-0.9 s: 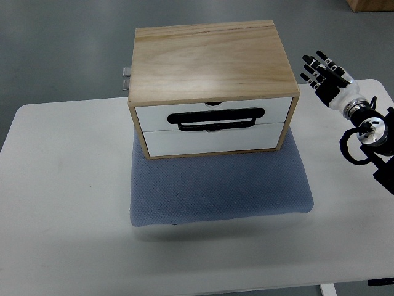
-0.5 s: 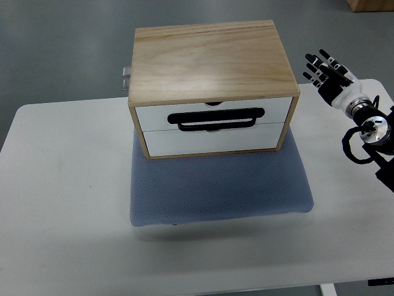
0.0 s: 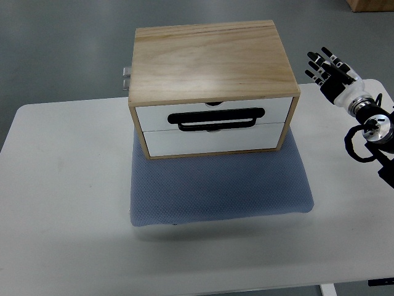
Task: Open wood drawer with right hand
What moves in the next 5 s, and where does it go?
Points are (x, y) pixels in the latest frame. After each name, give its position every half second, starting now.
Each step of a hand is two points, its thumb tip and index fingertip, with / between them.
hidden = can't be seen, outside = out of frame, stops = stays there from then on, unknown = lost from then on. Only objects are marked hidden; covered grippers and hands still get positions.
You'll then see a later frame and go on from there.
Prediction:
black and white robot hand: (309, 54)/(323, 49) (321, 51)/(335, 44) (325, 50)/(339, 44) (339, 31)/(355, 22) (325, 3)/(326, 0) (288, 34)/(276, 8) (256, 85)/(215, 34) (245, 110)/(205, 65) (234, 136)/(195, 96) (231, 148)/(197, 111) (231, 152)/(200, 115)

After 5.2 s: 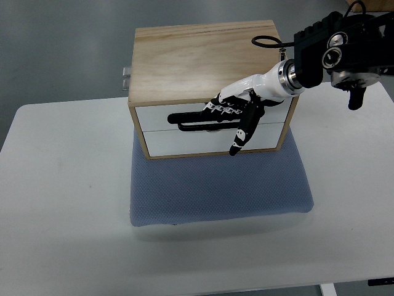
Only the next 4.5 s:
white-fronted wooden drawer with black handle: (214, 115) (214, 117) (215, 124) (218, 131) stops
black and white robot hand: (231, 154)/(201, 117) (231, 157)/(200, 120) (238, 170)/(202, 136) (247, 182)/(205, 152) (246, 144)/(209, 120) (237, 73)/(215, 55) (239, 13)/(231, 2) (284, 6)/(289, 1) (316, 5)/(332, 3) (294, 29)/(311, 20)

